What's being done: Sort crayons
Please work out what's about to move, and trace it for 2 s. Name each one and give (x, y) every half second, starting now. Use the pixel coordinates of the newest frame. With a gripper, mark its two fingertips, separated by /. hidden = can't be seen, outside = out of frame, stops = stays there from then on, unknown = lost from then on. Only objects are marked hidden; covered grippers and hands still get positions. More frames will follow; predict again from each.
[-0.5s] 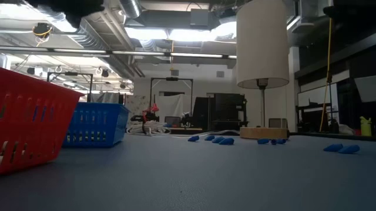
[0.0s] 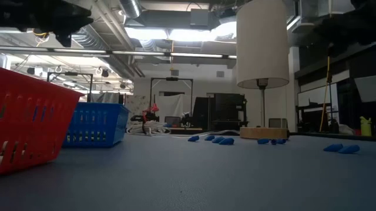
robot's left gripper: (95, 17)/(92, 11) (98, 31)/(95, 26) (101, 46)/(99, 42) (103, 53)/(101, 49) (103, 53)/(101, 49)
robot's right gripper: (326, 19)/(317, 26) (311, 28)/(306, 33) (301, 43)/(296, 48) (297, 60)/(292, 64) (296, 61)/(292, 65)

